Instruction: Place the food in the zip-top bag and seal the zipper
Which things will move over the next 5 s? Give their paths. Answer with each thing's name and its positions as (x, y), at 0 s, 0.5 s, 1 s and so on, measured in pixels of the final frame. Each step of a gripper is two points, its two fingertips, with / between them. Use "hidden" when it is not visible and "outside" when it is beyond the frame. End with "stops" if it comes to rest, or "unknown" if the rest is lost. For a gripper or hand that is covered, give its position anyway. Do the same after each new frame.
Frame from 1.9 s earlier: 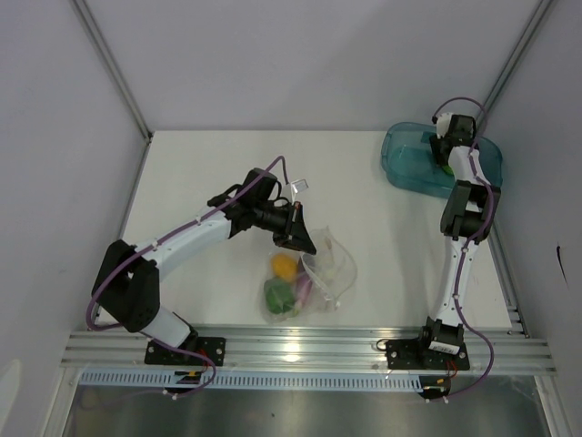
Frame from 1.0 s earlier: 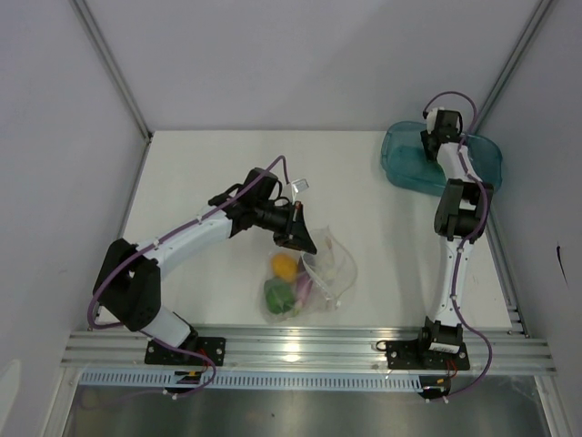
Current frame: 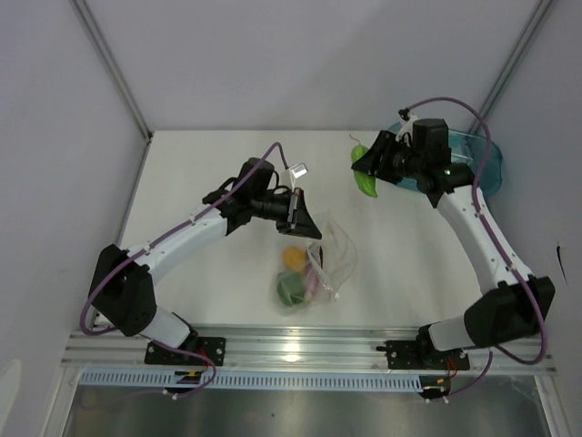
clear zip-top bag: (316, 262) (321, 255) (322, 250) (322, 253) (321, 256) (330, 249) (321, 239) (313, 241) stops
light green gourd: (363, 170) (358, 208) (350, 237) (345, 245) (327, 257) (321, 265) (316, 256) (310, 255) (308, 256) (307, 258) (312, 259)
yellow-orange fruit: (295, 259) (305, 251) (310, 246) (307, 247) (297, 250) (310, 245) (299, 242) (287, 249) (284, 253) (282, 257) (291, 260)
green bell pepper: (290, 289) (301, 282) (306, 278) (307, 279) (307, 280) (316, 278) (314, 272) (311, 272) (311, 274) (311, 276) (321, 276)
purple eggplant: (314, 271) (324, 261) (328, 257) (328, 259) (324, 263) (332, 253) (323, 241) (312, 241) (307, 243) (306, 246) (311, 246)
robot's left gripper: (321, 236)/(321, 236) (324, 229)/(324, 229) (326, 226)/(326, 226) (326, 227)/(326, 227) (325, 228)/(325, 228) (324, 226)/(324, 226) (311, 215)/(311, 215) (299, 216)/(299, 216) (295, 218)/(295, 218) (295, 221)/(295, 221) (275, 220)/(293, 212)
robot's right gripper: (355, 166)/(367, 170) (347, 203)/(357, 208) (335, 241)/(344, 247) (335, 243)/(347, 251) (316, 238)/(339, 247) (332, 213)/(361, 217) (340, 235)/(366, 230) (340, 253)/(357, 249) (332, 254)/(347, 248) (335, 240)/(335, 240) (343, 238)/(343, 238)

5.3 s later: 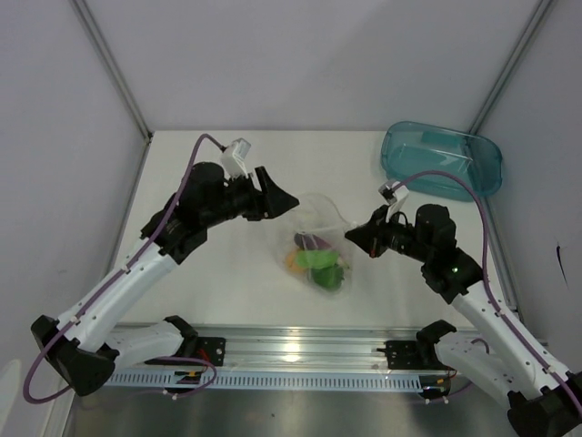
clear zip-top bag: (316, 242) (317, 243) (314, 247) (312, 253) (311, 254) (310, 254) (311, 254) (311, 254) (312, 255) (315, 258) (309, 261)
light green gourd: (316, 259) (317, 262) (313, 266) (308, 270) (307, 271) (307, 271) (307, 271) (307, 271) (310, 272) (316, 276) (309, 277)
robot's left gripper: (281, 202)/(297, 200) (316, 211)/(331, 210) (324, 218)/(328, 233) (338, 226)/(337, 242) (343, 231)/(343, 240) (342, 231)/(342, 238) (341, 231)/(342, 239) (342, 237)/(342, 241) (342, 237)/(342, 237) (334, 234)/(334, 234) (332, 240)/(332, 240)
robot's right gripper: (346, 234)/(346, 234) (341, 236)/(341, 236) (337, 240)/(337, 240) (333, 246)/(333, 246) (333, 246)/(333, 246) (334, 248)/(334, 248) (335, 247)/(335, 247) (335, 247)/(335, 247) (337, 246)/(337, 246) (340, 242)/(340, 242) (322, 259)/(329, 250)

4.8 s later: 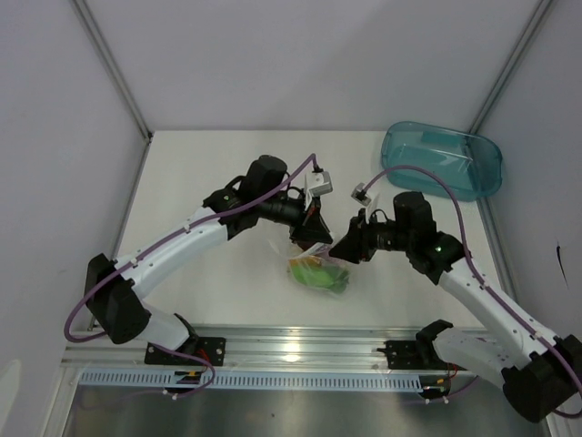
clear zip-top bag: (311, 260) (305, 261) (309, 261) (320, 260) (311, 261) (303, 269) (300, 279) (296, 284) (302, 273) (311, 256) (310, 257)
light green gourd: (312, 277) (304, 278) (315, 280) (325, 278) (324, 282) (314, 289) (310, 294) (306, 297) (309, 291) (315, 273) (313, 275)
yellow-orange fruit: (304, 264) (293, 266) (303, 270) (314, 271) (308, 282) (294, 294) (290, 298) (286, 301) (289, 295) (293, 276) (290, 279)
green bell pepper: (335, 280) (328, 283) (339, 277) (351, 271) (345, 271) (328, 278) (327, 284) (322, 289) (326, 284) (331, 268) (329, 273)
purple eggplant: (319, 253) (312, 258) (315, 255) (324, 253) (314, 261) (299, 273) (298, 276) (293, 280) (297, 274) (304, 255) (303, 258)
robot's left gripper: (332, 239)/(332, 239) (330, 238)/(330, 238) (329, 237)/(329, 237) (321, 241)/(321, 241) (306, 246)/(306, 246) (300, 253)/(300, 253) (300, 261)/(300, 261) (299, 262)/(299, 262) (297, 255)/(297, 255) (273, 242)/(273, 242) (259, 240)/(259, 240)
robot's right gripper: (329, 253)/(333, 248) (320, 252)/(320, 252) (326, 249)/(326, 249) (336, 239)/(336, 239) (347, 229)/(347, 229) (327, 243)/(338, 236) (319, 245)/(330, 225) (313, 268)/(315, 260) (316, 253)/(316, 253) (337, 228)/(337, 228) (339, 231)/(339, 231)

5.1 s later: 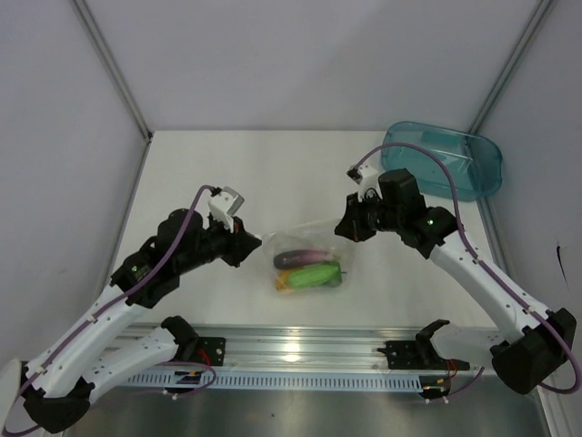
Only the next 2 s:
clear zip-top bag: (310, 257) (308, 236) (306, 215) stops
light green gourd: (312, 276) (312, 256) (310, 223) (312, 213) (313, 204)
yellow-orange fruit: (289, 280) (293, 270) (292, 246) (292, 238) (291, 231)
green bell pepper: (328, 274) (329, 264) (325, 242) (323, 236) (323, 229)
purple eggplant: (302, 259) (304, 248) (303, 230) (303, 224) (301, 218)
robot's left gripper: (258, 238)/(260, 239) (227, 215)/(258, 223) (242, 226)/(267, 238) (246, 228)/(272, 240) (259, 238)/(282, 247)
robot's right gripper: (336, 230)/(336, 230) (325, 208)/(325, 208) (313, 185)/(333, 185) (323, 180)/(353, 175) (354, 239)/(386, 238)

